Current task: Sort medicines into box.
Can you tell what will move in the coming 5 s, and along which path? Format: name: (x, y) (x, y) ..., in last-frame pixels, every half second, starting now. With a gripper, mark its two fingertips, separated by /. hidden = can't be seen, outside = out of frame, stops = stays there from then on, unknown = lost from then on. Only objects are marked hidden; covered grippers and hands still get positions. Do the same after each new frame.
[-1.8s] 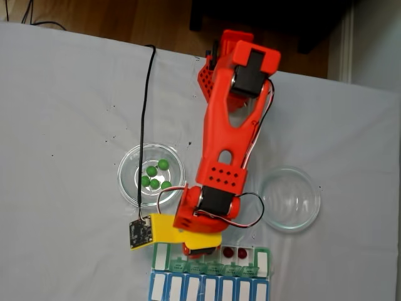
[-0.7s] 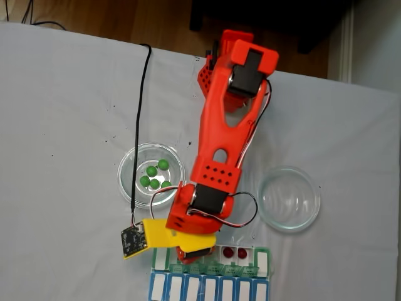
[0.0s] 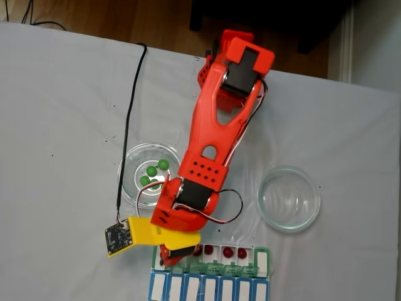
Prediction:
red robot gripper: (166, 255)/(165, 264) (171, 245)/(170, 254) (173, 244)/(172, 253) (176, 247)/(176, 256) (180, 250)/(180, 259) (182, 249)/(181, 259) (182, 248)/(181, 262) (182, 248)/(181, 265) (187, 235)/(186, 247) (185, 224)/(185, 234) (168, 191)/(169, 201)

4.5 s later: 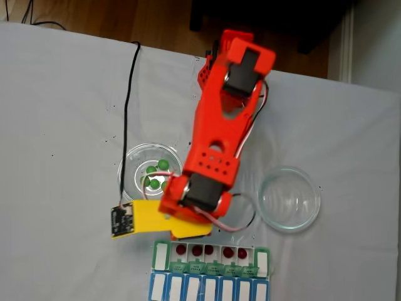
red robot gripper: (185, 224)/(185, 234) (168, 191)/(169, 201) (150, 177)/(150, 187) (156, 177)/(155, 187) (159, 178)/(159, 193) (162, 178)/(162, 194) (163, 177)/(162, 194) (166, 176)/(164, 193) (166, 177)/(165, 193) (167, 178)/(166, 191) (168, 179)/(167, 189)

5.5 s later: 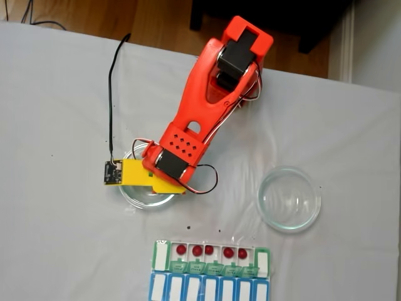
red robot gripper: (169, 179)/(168, 189) (165, 182)/(164, 191) (189, 199)/(188, 208) (212, 215)/(212, 225) (236, 232)/(236, 241) (246, 241)/(246, 250) (246, 248)/(246, 257) (247, 251)/(247, 261) (246, 252)/(246, 262) (246, 252)/(247, 267) (243, 244)/(243, 257)

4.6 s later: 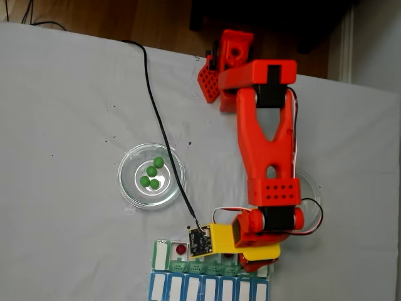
red robot gripper: (246, 252)/(247, 267) (242, 241)/(242, 253) (209, 209)/(208, 219) (183, 187)/(182, 197) (170, 183)/(169, 192) (157, 178)/(156, 188) (150, 176)/(148, 188) (149, 176)/(147, 190) (149, 177)/(146, 193) stops

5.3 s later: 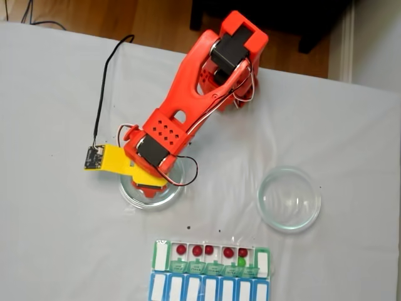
red robot gripper: (152, 177)/(150, 193) (153, 177)/(150, 191) (155, 177)/(152, 190) (155, 177)/(153, 188) (155, 177)/(154, 186) (159, 177)/(157, 188) (162, 176)/(160, 190) (165, 176)/(162, 192) (166, 176)/(164, 190) (167, 176)/(165, 188) (168, 176)/(167, 186)

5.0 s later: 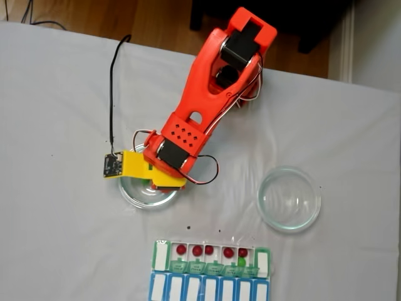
red robot gripper: (168, 176)/(167, 186) (169, 175)/(168, 187) (169, 173)/(170, 187) (170, 172)/(171, 187) (172, 173)/(173, 186) (171, 175)/(172, 185) (159, 180)/(158, 190) (160, 193)/(159, 202) (200, 211)/(198, 221) (230, 229)/(228, 239) (230, 238)/(229, 248)

